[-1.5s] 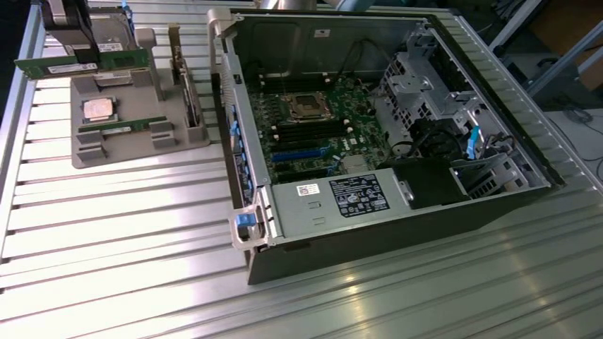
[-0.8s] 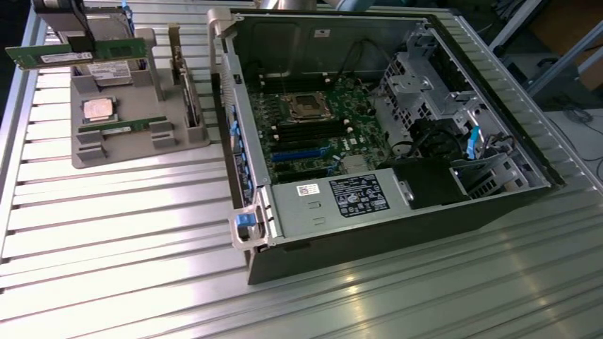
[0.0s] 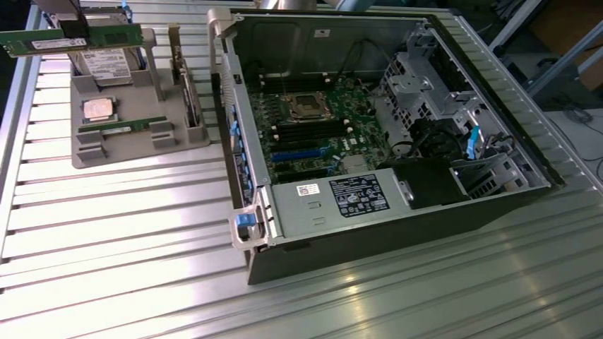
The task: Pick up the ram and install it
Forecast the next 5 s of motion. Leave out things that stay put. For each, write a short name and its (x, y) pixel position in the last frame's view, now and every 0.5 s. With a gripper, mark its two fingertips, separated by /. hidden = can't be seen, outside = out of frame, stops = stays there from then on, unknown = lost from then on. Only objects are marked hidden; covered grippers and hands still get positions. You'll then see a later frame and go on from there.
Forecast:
green RAM stick: (71, 40) (75, 40) (80, 40) (84, 40) (89, 40) (94, 40) (99, 40) (108, 40) (113, 40) (119, 40) (125, 40)
robot gripper: (76, 38)/(77, 34) (81, 37)/(82, 34) (85, 37)/(86, 33) (90, 37)/(91, 33) (94, 37)/(95, 33) (100, 37)/(100, 33) (105, 37)/(106, 33) (113, 37)/(114, 33) (118, 37)/(119, 33) (125, 37)/(126, 33) (131, 37)/(132, 33)

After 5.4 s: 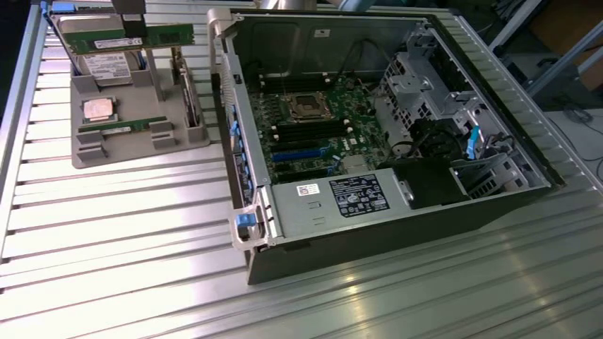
green RAM stick: (130, 40) (135, 40) (139, 40) (143, 40) (148, 40) (157, 40) (166, 40) (175, 40) (182, 40) (189, 40) (195, 40)
robot gripper: (137, 37)/(138, 33) (141, 37)/(142, 33) (145, 37)/(146, 33) (150, 37)/(151, 33) (155, 37)/(156, 33) (164, 37)/(165, 33) (172, 37)/(173, 33) (181, 37)/(182, 33) (189, 37)/(190, 33) (195, 37)/(196, 33) (202, 37)/(203, 33)

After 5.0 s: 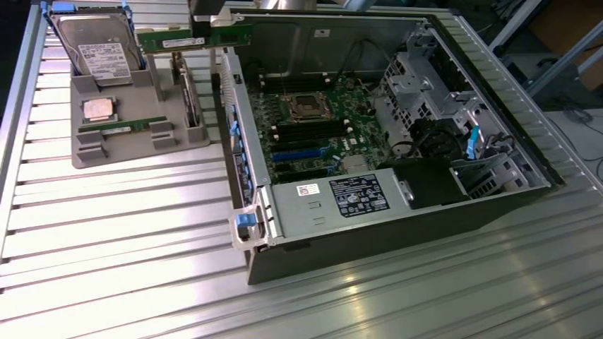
green RAM stick: (195, 40) (202, 39) (208, 39) (215, 39) (221, 39) (228, 39) (235, 39) (243, 39) (250, 39) (258, 39) (265, 39)
robot gripper: (202, 37)/(203, 33) (208, 37)/(209, 33) (215, 37)/(216, 33) (221, 37)/(222, 33) (228, 37)/(229, 33) (235, 37)/(236, 33) (242, 37)/(243, 33) (250, 37)/(250, 33) (257, 37)/(257, 33) (265, 37)/(265, 33) (272, 37)/(272, 33)

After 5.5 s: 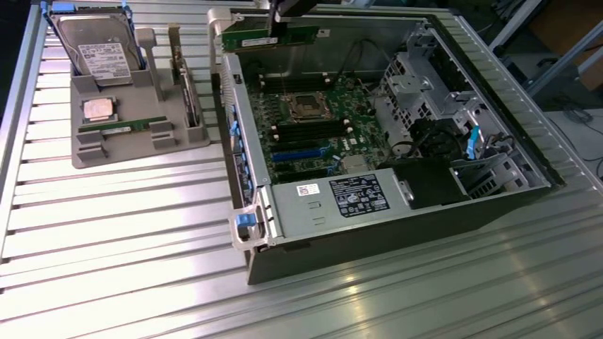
green RAM stick: (270, 39) (275, 39) (280, 39) (285, 40) (290, 40) (295, 40) (300, 40) (305, 40) (311, 40) (317, 40) (321, 40)
robot gripper: (278, 37)/(278, 33) (283, 37)/(283, 33) (287, 37)/(287, 33) (292, 37)/(292, 33) (297, 37)/(297, 33) (303, 37)/(303, 33) (308, 37)/(308, 33) (313, 37)/(313, 33) (319, 37)/(319, 33) (324, 37)/(324, 33) (329, 37)/(329, 33)

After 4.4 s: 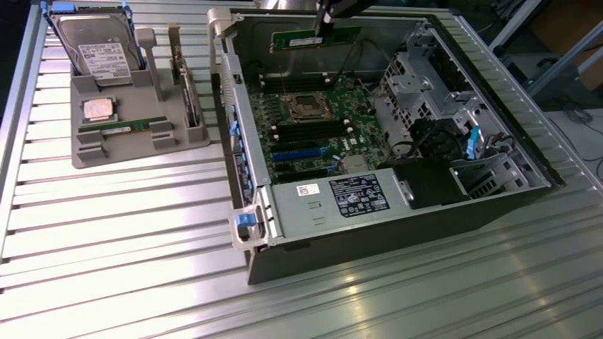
green RAM stick: (316, 40) (320, 40) (325, 40) (330, 40) (337, 40) (343, 40) (350, 40) stops
robot gripper: (323, 37)/(323, 33) (328, 37)/(328, 33) (333, 37)/(333, 33) (338, 37)/(338, 33) (346, 37)/(346, 33) (352, 37)/(352, 33) (358, 37)/(358, 33) (364, 38)/(364, 34) stops

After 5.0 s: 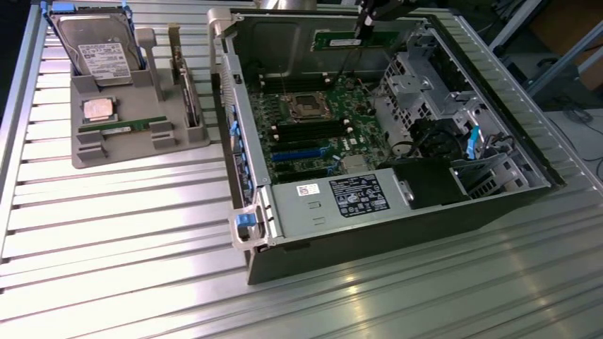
green RAM stick: (354, 40) (348, 45) (345, 50) (343, 54) (340, 57) (339, 60) (338, 63) (337, 66) (336, 70) (334, 73) (333, 76)
robot gripper: (363, 40)/(363, 36) (356, 44)/(356, 40) (352, 48)/(352, 44) (350, 52)/(350, 48) (348, 55)/(348, 52) (347, 59)/(347, 55) (346, 61)/(346, 58) (344, 65)/(344, 61) (342, 68)/(342, 64) (341, 71)/(341, 67) (339, 74)/(339, 71)

